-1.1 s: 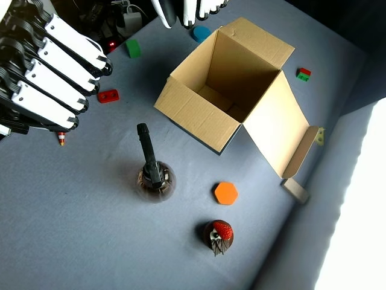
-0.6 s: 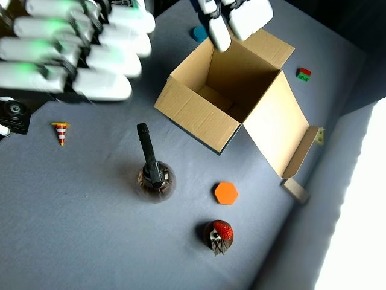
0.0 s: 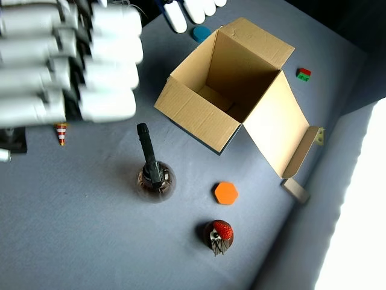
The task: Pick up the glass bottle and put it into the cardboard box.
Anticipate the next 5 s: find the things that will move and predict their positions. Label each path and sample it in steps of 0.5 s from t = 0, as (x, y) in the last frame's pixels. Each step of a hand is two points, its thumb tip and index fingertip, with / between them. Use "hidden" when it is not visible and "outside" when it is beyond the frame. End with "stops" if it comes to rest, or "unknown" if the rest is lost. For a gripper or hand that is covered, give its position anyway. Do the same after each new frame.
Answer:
glass spray bottle with black nozzle: (154, 171) (154, 171) (154, 171) (154, 171) (154, 171) (154, 170) (153, 170) (152, 171) (148, 171) (152, 159) (162, 124)
left robot hand: (103, 18)/(138, 22) (106, 70)/(161, 71) (110, 122)/(185, 119) (121, 158)/(200, 164) (135, 161)/(208, 171) (141, 162)/(210, 174) (141, 162)/(209, 176) (140, 163)/(200, 178) (138, 163)/(178, 179) (132, 147)/(186, 163) (126, 99)/(196, 111)
right robot hand: (133, 0)/(181, 30) (113, 10)/(166, 38) (94, 21)/(151, 45) (83, 37)/(139, 61) (94, 47)/(150, 67) (102, 57)/(156, 75) (104, 65)/(157, 85) (108, 69)/(159, 88) (114, 72)/(164, 88) (118, 72)/(166, 87) (120, 72)/(168, 86)

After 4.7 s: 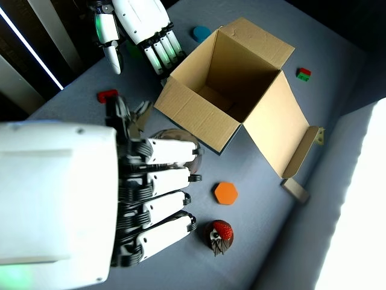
glass spray bottle with black nozzle: (156, 152) (166, 106) (198, 64) (227, 57) (228, 67) (226, 75) (225, 77) stops
left robot hand: (130, 138)/(193, 155) (124, 72)/(198, 82) (176, 30)/(230, 38) (217, 25)/(259, 32) (220, 36)/(255, 42) (217, 45)/(248, 49) (214, 45)/(246, 49) (198, 41)/(236, 47) (179, 37)/(223, 45) (142, 51)/(171, 80) (118, 75)/(131, 106)
right robot hand: (118, 72)/(166, 86) (121, 72)/(169, 86) (121, 74)/(169, 87) (122, 75)/(170, 87) (122, 75)/(170, 88) (122, 75)/(170, 88) (120, 74)/(169, 87) (115, 71)/(162, 84) (111, 67)/(154, 80) (92, 50)/(137, 66) (89, 32)/(123, 42)

